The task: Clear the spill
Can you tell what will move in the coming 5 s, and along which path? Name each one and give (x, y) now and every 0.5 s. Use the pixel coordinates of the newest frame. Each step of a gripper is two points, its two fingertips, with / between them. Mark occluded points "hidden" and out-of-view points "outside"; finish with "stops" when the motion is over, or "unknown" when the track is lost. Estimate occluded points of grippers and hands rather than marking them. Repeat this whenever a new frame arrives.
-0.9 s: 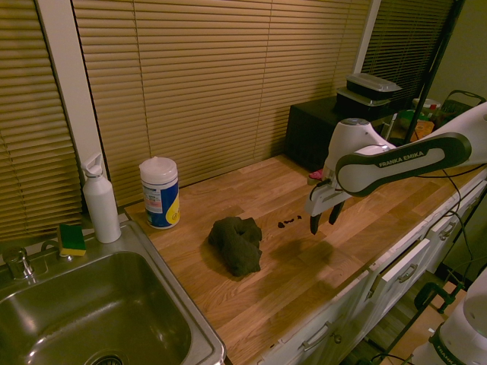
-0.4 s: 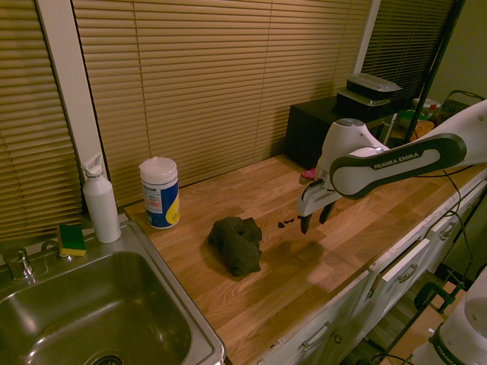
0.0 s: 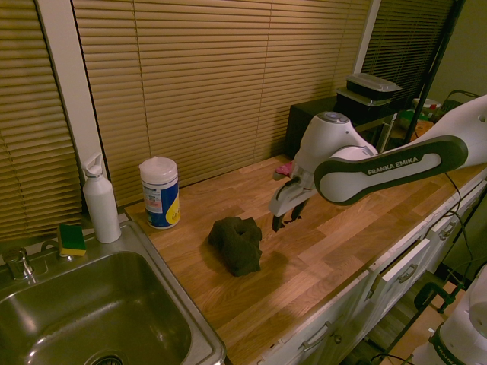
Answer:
dark green cloth: (237, 245) (237, 245) (237, 245) (237, 245) (237, 245) (240, 239) (259, 229) (272, 223) (288, 214) (293, 211) (296, 209)
gripper: (297, 217)/(279, 228) (257, 220)/(236, 231) (240, 222)/(215, 231) (240, 224)/(215, 232) (241, 227)/(222, 233) (243, 222)/(235, 225) (266, 211)/(263, 212) (283, 210)/(280, 211) (299, 202)/(296, 202) (317, 197)/(314, 197) (317, 195)/(314, 195)

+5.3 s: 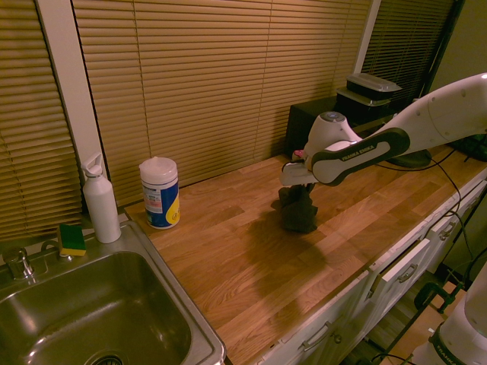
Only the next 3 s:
dark green cloth: (298, 208) (285, 217) (272, 226) (258, 235) (241, 243) (236, 245) (236, 246)
gripper: (305, 197)/(302, 197) (286, 204)/(283, 205) (271, 216)/(268, 217) (249, 226)/(246, 228) (229, 232)/(225, 234) (227, 233)/(224, 234) (235, 223)/(223, 228)

